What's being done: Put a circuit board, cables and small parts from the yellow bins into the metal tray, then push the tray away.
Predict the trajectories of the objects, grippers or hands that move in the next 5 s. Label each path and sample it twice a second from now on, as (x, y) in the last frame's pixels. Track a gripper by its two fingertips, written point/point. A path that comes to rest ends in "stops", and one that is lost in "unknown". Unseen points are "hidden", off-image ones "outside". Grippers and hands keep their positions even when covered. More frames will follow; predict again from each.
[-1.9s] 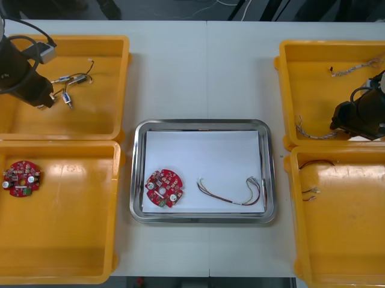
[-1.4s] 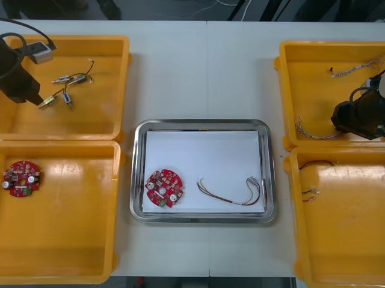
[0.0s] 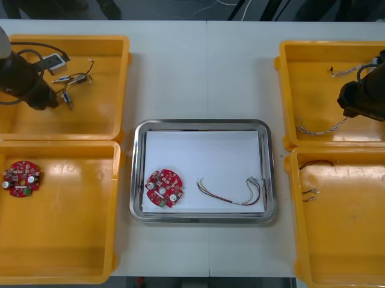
small gold solenoid with wire: (49, 101) (48, 100) (48, 99) (50, 95) (55, 83) hidden hidden hidden hidden hidden hidden
twisted white cable: (324, 126) (332, 118) (338, 113) (342, 108) (345, 108) (348, 113) (349, 119) stops
robot's left gripper: (58, 106)/(48, 95) (57, 108)/(48, 97) (53, 105)/(50, 102) (52, 101)/(50, 97) (62, 89)/(57, 87) (89, 101)/(84, 98) (122, 123)/(116, 121) (153, 145)/(147, 145) (159, 148)/(154, 148) (169, 150)/(152, 148) (171, 150)/(152, 148)
robot's right gripper: (345, 116)/(347, 117) (357, 96)/(359, 96) (360, 95)/(362, 95) (364, 88)/(366, 88) (361, 87)/(367, 89) (354, 89)/(374, 95) (353, 97)/(373, 104) (353, 94)/(370, 105) (338, 106)/(351, 118) (335, 114)/(348, 127) (334, 114)/(346, 127)

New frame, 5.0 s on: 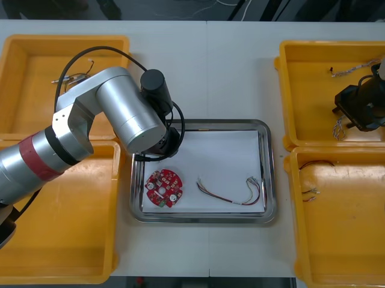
twisted white cable: (349, 119) (349, 119) (348, 118) (360, 113) (356, 105) (329, 92) (301, 89) (270, 106) (247, 126) (240, 145) (231, 153)
robot's left gripper: (171, 150)/(152, 148) (162, 139)/(142, 139) (130, 107)/(108, 110) (91, 93)/(70, 98) (78, 89)/(58, 93) (72, 92)/(54, 95) (71, 93)/(54, 98) (78, 97)/(61, 102) (74, 99)/(68, 101) (75, 99)/(69, 101) (79, 95)/(73, 96)
robot's right gripper: (334, 114)/(346, 127) (338, 116)/(342, 121) (341, 117)/(341, 118) (354, 110)/(355, 111) (357, 101)/(358, 101) (328, 93)/(329, 93) (300, 89)/(301, 89) (271, 112)/(271, 112) (247, 128)/(247, 127) (242, 152)/(242, 152) (231, 157)/(231, 157)

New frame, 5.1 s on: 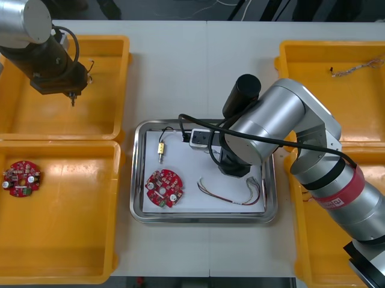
small blue solenoid with wire: (72, 93) (73, 100) (86, 98) (96, 97) (104, 99) (147, 119) (175, 141) (181, 151) stops
robot's left gripper: (79, 95)/(73, 96) (80, 102)/(73, 101) (94, 99)/(87, 99) (98, 99)/(91, 99) (108, 101)/(101, 101) (152, 118)/(145, 118) (181, 139)/(173, 139) (187, 150)/(180, 150) (185, 150)/(179, 150) (190, 149)/(171, 148) (191, 150)/(171, 149)
robot's right gripper: (228, 157)/(228, 157) (230, 157)/(230, 154) (229, 164)/(232, 146) (244, 161)/(248, 142) (256, 130)/(264, 110) (313, 123)/(330, 108) (369, 142)/outside outside (374, 166)/outside (373, 174)/outside (372, 175)/outside

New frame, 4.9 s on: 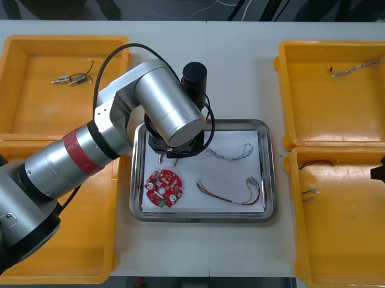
robot's left gripper: (191, 150)/(172, 149) (174, 138)/(153, 138) (131, 125)/(109, 128) (76, 141)/(54, 142) (40, 154)/(17, 155) (29, 162)/(4, 163) (25, 162)/(0, 164) stops
robot's right gripper: (372, 175)/outside (370, 176)/outside (371, 176)/outside (331, 170)/(351, 164) (287, 171)/(304, 159) (250, 189)/(261, 170) (210, 207)/(215, 185) (208, 219)/(208, 196) (207, 226)/(205, 204) (206, 224)/(204, 203) (207, 228)/(205, 207)

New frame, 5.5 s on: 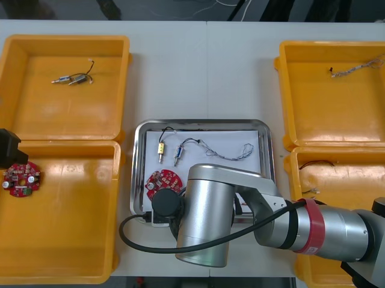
small gold solenoid with wire: (161, 147) (161, 147) (161, 147) (161, 147) (161, 146) (159, 143) (160, 133) (161, 119) (163, 106) (164, 95) (165, 86)
small blue solenoid with wire: (179, 151) (179, 151) (179, 151) (179, 151) (179, 150) (177, 147) (177, 137) (179, 122) (180, 108) (180, 98) (181, 89)
twisted white cable: (228, 152) (228, 152) (228, 152) (228, 152) (227, 150) (225, 146) (224, 136) (224, 121) (225, 108) (224, 97) (224, 89)
metal tray: (203, 171) (203, 171) (203, 171) (203, 171) (203, 169) (201, 165) (202, 154) (203, 139) (204, 125) (203, 114) (203, 104)
round red circuit board: (164, 188) (164, 188) (164, 188) (164, 188) (164, 187) (163, 184) (164, 173) (166, 157) (167, 143) (167, 131) (168, 121)
red and black multi-wire cable: hidden hidden (232, 193) (232, 193) (231, 191) (230, 187) (230, 175) (230, 159) (231, 144) (230, 133) (230, 124)
robot's right gripper: (202, 227)/(201, 206) (201, 228)/(201, 207) (203, 229)/(202, 208) (203, 229)/(202, 208) (203, 222)/(202, 215) (200, 220)/(200, 214) (206, 202)/(206, 196) (205, 185)/(204, 179) (205, 168)/(204, 163) (202, 157)/(202, 152) (203, 145)/(203, 141)

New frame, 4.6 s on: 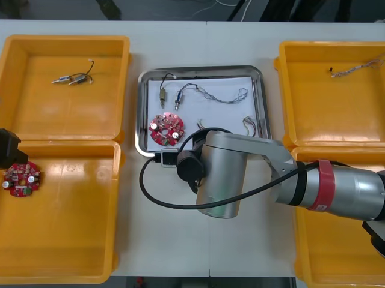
small gold solenoid with wire: (164, 92) (165, 84) (174, 69) (176, 57) (174, 50) stops
small blue solenoid with wire: (180, 96) (181, 87) (190, 73) (191, 61) (188, 54) stops
twisted white cable: (224, 95) (224, 87) (232, 74) (234, 64) (230, 58) stops
metal tray: (203, 112) (203, 102) (209, 88) (210, 76) (207, 69) stops
round red circuit board: (167, 129) (168, 119) (175, 103) (176, 90) (173, 83) stops
red and black multi-wire cable: (229, 131) (230, 122) (235, 108) (235, 96) (232, 91) (232, 90) (232, 90) hidden hidden hidden (232, 90)
robot's right gripper: (202, 154)/(202, 150) (203, 144)/(203, 139) (209, 129)/(210, 125) (208, 116)/(208, 111) (203, 107)/(204, 103) (203, 109)/(204, 98) (203, 111)/(206, 93) (196, 126)/(199, 105) (219, 146)/(228, 123) (267, 146)/(284, 129) (324, 148)/(346, 138)

